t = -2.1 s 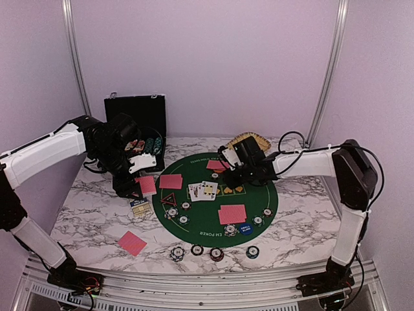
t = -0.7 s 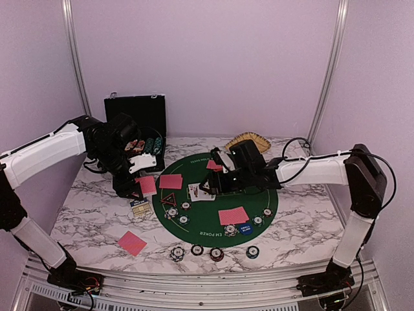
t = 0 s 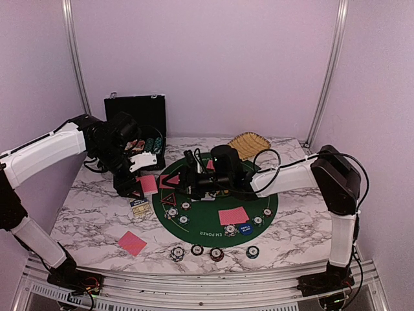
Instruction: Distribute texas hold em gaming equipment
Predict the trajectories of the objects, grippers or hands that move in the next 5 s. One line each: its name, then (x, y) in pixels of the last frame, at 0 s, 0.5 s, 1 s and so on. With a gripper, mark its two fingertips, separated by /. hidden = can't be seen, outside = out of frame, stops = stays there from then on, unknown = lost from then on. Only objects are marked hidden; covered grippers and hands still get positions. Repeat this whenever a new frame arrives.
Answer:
red-backed playing card: (145, 184) (146, 182) (146, 183) (146, 183) (146, 183) (146, 183) (147, 184) (153, 185) stops
robot's right gripper: (163, 183)/(175, 192) (162, 181)/(174, 192) (160, 179)/(170, 192) (157, 183)/(167, 195) (160, 178)/(169, 191) (148, 181)/(157, 193) (140, 183)/(147, 194) (150, 181)/(154, 189) (155, 181)/(159, 187) (158, 182)/(160, 185) (164, 179)/(165, 181)

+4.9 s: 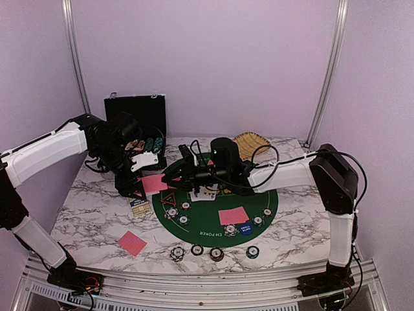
red-backed playing card: (155, 183) (155, 183) (155, 183) (183, 181) (212, 180) (219, 188) (222, 191) stops
robot's right gripper: (163, 180)/(164, 182) (163, 179)/(165, 183) (165, 182)/(165, 182) (187, 178)/(187, 178) (222, 177)/(222, 177) (229, 186)/(229, 186) (231, 188)/(233, 189) (229, 176)/(241, 182) (174, 177)/(186, 185) (153, 181)/(162, 192) (143, 183)/(152, 195)

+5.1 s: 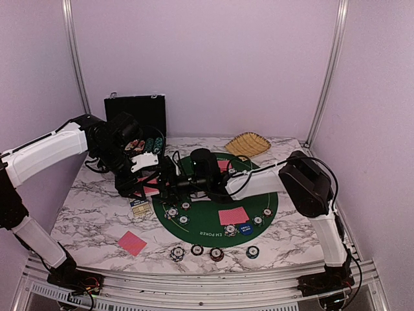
red-backed card deck: (146, 186) (146, 187) (146, 187) (146, 187) (146, 187) (146, 187) (145, 187) (139, 190) (128, 193) (118, 197) (115, 200)
red-backed playing card: (147, 185) (154, 185) (155, 185) (157, 185) (162, 184) (186, 182) (217, 182) (226, 186) (226, 188) stops
robot's left gripper: (142, 183)/(144, 199) (141, 184)/(143, 199) (141, 184)/(143, 199) (141, 184)/(144, 199) (141, 184)/(144, 199) (141, 184)/(143, 199) (141, 183)/(143, 199) (134, 187)/(137, 201) (121, 188)/(126, 201) (106, 194)/(113, 206) (111, 201)/(118, 213)
robot's right gripper: (143, 184)/(152, 196) (153, 183)/(160, 193) (157, 182)/(160, 188) (161, 182)/(162, 185) (165, 182)/(166, 184) (182, 178)/(182, 178) (229, 177)/(229, 177) (231, 189)/(232, 189) (231, 182)/(242, 186) (237, 170)/(253, 175) (241, 179)/(258, 185)

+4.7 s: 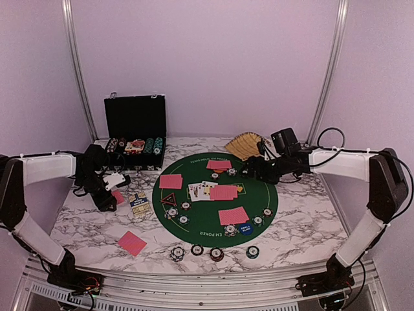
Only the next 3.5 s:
red-backed card deck: (113, 198) (116, 201) (117, 204) stops
robot's left gripper: (108, 197)/(115, 209) (112, 201)/(119, 213) (112, 198)/(122, 215) (110, 174)/(124, 189) (101, 171)/(120, 181) (99, 166)/(119, 172) (93, 171)/(115, 174) (85, 169)/(107, 170)
robot's right gripper: (239, 173)/(256, 178) (242, 180)/(259, 186) (242, 177)/(261, 184) (250, 168)/(270, 174) (293, 176)/(316, 182) (317, 167)/(339, 178) (324, 177)/(346, 187) (316, 176)/(339, 182)

